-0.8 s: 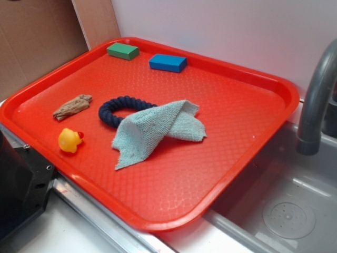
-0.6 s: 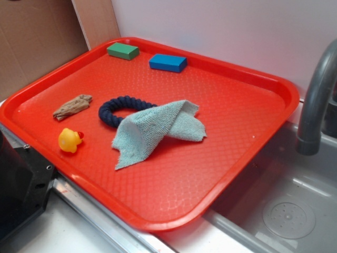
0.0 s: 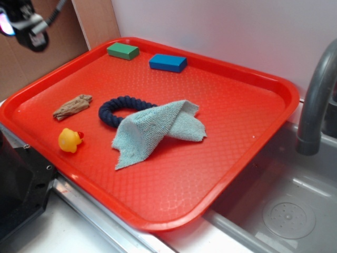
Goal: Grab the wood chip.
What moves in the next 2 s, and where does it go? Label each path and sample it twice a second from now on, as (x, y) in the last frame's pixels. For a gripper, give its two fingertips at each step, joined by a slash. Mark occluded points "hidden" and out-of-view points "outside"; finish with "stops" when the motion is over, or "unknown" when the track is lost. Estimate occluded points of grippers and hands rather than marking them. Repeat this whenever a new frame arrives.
brown wood chip: (73, 108) (73, 108) (73, 108) (70, 103) (59, 87)
black robot gripper: (38, 50)/(11, 34) (60, 98)/(37, 77) (78, 125)/(59, 103) (83, 115)/(68, 99) (68, 96)/(55, 83)

